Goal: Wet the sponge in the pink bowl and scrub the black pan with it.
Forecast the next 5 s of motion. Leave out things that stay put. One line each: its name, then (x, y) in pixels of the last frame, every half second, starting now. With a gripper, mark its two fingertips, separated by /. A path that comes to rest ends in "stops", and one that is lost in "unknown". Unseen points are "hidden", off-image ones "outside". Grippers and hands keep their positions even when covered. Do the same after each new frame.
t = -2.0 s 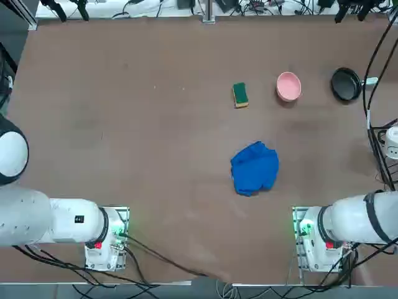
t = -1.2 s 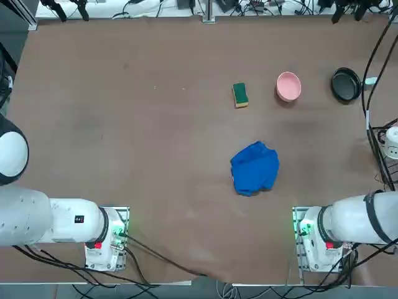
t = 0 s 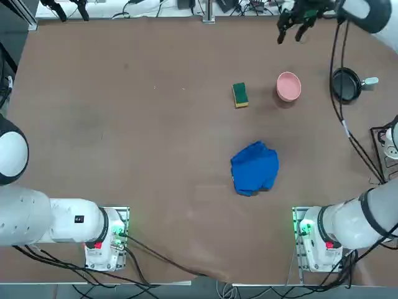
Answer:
green and yellow sponge: (240, 95) (240, 95) (240, 95) (240, 95) (240, 95) (240, 95) (240, 95) (240, 95) (240, 95) (240, 95) (244, 83)
right gripper: (279, 44)/(297, 41) (257, 57)/(274, 56) (246, 72)/(263, 71) (238, 84)/(254, 83) (236, 88)/(252, 86) (234, 91)/(250, 90) (234, 93)/(250, 92) (233, 95)/(249, 94) (233, 97)/(248, 96) (233, 98)/(246, 97) (238, 88)/(251, 87)

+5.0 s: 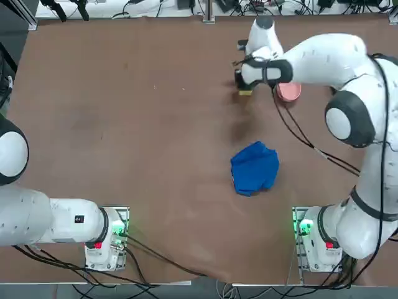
green and yellow sponge: (244, 83) (268, 65) (290, 69) (289, 78) (290, 84) (290, 88) stops
right gripper: (238, 88)/(251, 87) (262, 70)/(275, 70) (282, 74)/(296, 73) (281, 84)/(295, 84) (282, 90)/(296, 89) (283, 93)/(297, 92) stops

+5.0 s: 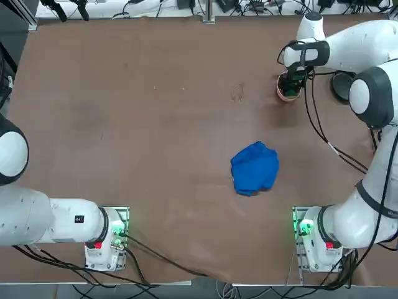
green and yellow sponge: (289, 90) (290, 87) (295, 80) (309, 72) (332, 72) (350, 76) (353, 78) (351, 80) (348, 82) (346, 86) (352, 88)
right gripper: (283, 93)/(296, 93) (284, 91)/(297, 91) (288, 84)/(301, 84) (301, 77)/(315, 77) (323, 76)/(336, 77) (343, 78)/(354, 79) (346, 80)/(357, 81) (344, 82)/(354, 83) (341, 84)/(352, 85) (339, 88)/(350, 88) (345, 91)/(356, 91)

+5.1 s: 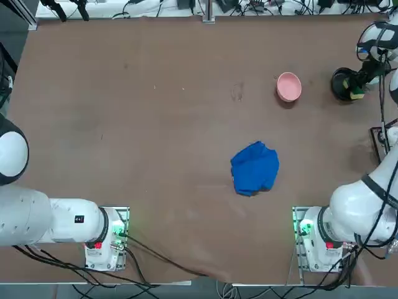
green and yellow sponge: (354, 89) (354, 85) (350, 83) (345, 85) (350, 90) (354, 88) (350, 85) (347, 87) (347, 90) (353, 89) (353, 87)
right gripper: (347, 92)/(358, 92) (347, 87)/(358, 87) (343, 86)/(354, 86) (338, 87)/(349, 88) (343, 92)/(354, 92) (347, 90)/(359, 90) (343, 88)/(354, 88) (340, 89)/(351, 89) (340, 92)/(351, 92) (346, 92)/(357, 92) (346, 90)/(358, 90)

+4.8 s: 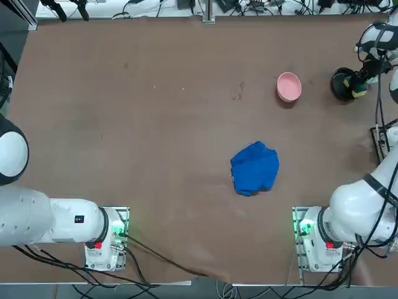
green and yellow sponge: (355, 87) (351, 87) (347, 87) (346, 86) (352, 81) (352, 66) (338, 48) (313, 40) (280, 49) (260, 66) (246, 80)
right gripper: (348, 90)/(359, 90) (344, 89)/(356, 90) (341, 89)/(352, 90) (339, 88)/(350, 89) (345, 83)/(356, 83) (345, 69)/(356, 69) (329, 52)/(342, 52) (304, 45)/(318, 44) (272, 53)/(286, 53) (253, 71)/(266, 70) (240, 85)/(253, 85)

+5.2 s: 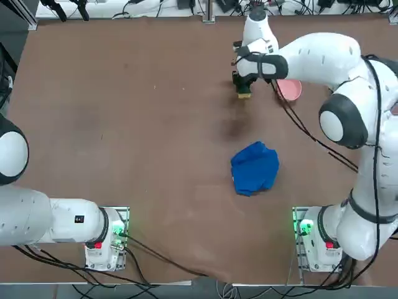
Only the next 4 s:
right gripper: (237, 92)/(250, 91) (235, 95)/(248, 95) (234, 95)/(249, 94) (232, 90)/(249, 89) (236, 73)/(252, 73) (252, 48)/(268, 49) (281, 28)/(299, 27) (307, 17)/(327, 15) (327, 11)/(348, 9)

